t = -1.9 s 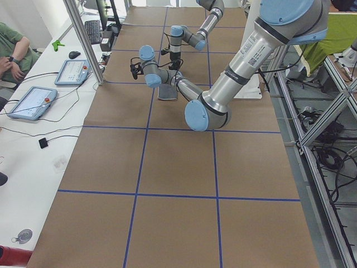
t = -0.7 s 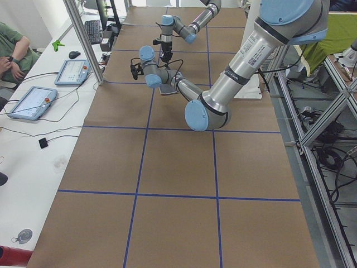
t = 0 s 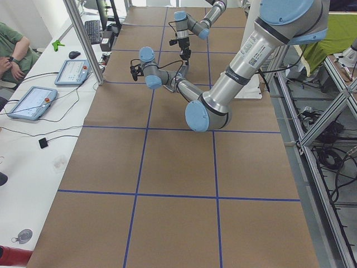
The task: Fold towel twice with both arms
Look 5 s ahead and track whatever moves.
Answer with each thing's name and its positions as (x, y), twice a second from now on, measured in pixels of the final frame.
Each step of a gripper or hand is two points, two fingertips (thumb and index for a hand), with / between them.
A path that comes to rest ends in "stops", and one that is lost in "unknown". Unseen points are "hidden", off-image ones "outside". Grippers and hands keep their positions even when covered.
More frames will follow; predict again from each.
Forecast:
grey towel with pink underside: (177, 80) (183, 82) (189, 84) (190, 85) (190, 85) (190, 85) (190, 85) (190, 85) (190, 85) (188, 85) (183, 86)
robot's left gripper: (152, 87)/(148, 75) (152, 89)/(148, 77) (153, 89)/(149, 77) (168, 86)/(163, 74) (194, 83)/(188, 73) (209, 89)/(203, 79) (210, 92)/(205, 83) (208, 90)/(204, 84) (206, 87)/(205, 86) (203, 80)/(203, 80) (190, 77)/(190, 77)
robot's right gripper: (187, 65)/(187, 65) (200, 73)/(200, 73) (188, 71)/(192, 69) (168, 51)/(174, 50) (159, 43)/(164, 41) stops

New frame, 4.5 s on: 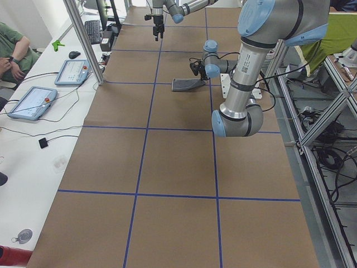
grey towel with pink underside: (188, 85) (183, 86) (178, 87) (175, 87) (173, 87) (171, 88) stops
robot's left gripper: (203, 80)/(203, 79) (190, 77)/(190, 77) (179, 82)/(178, 81) (173, 82)/(173, 81) (170, 82)/(169, 81) (167, 83)/(167, 83) (165, 84)/(165, 83) (164, 85)/(158, 77) (164, 84)/(156, 74) (166, 85)/(159, 76) (164, 87)/(157, 77)

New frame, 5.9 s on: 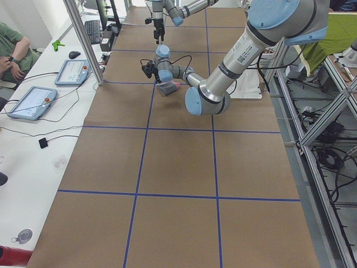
robot's left gripper: (156, 81)/(149, 71) (147, 77)/(140, 67) (141, 93)/(139, 82) (125, 125)/(132, 114) (127, 166)/(138, 152) (147, 198)/(155, 180) (163, 184)/(169, 164) (169, 187)/(174, 168) (160, 188)/(166, 169) stops
robot's right gripper: (159, 44)/(163, 41) (156, 43)/(160, 40) (152, 40)/(156, 38) (151, 25)/(153, 20) (160, 5)/outside outside outside outside outside (178, 0)/outside (179, 7)/(180, 3)

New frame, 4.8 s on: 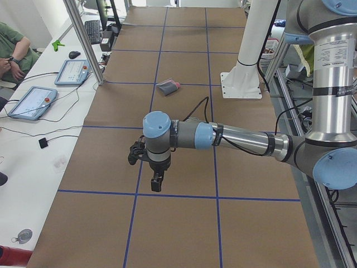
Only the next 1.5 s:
hand on the left: (9, 59)/(11, 65) (9, 59)/(12, 65) (20, 52)/(22, 57) (32, 44)/(34, 47)
hand on the right: (26, 74)/(22, 80) (25, 73)/(22, 79) (30, 62)/(29, 68) (36, 50)/(37, 56)

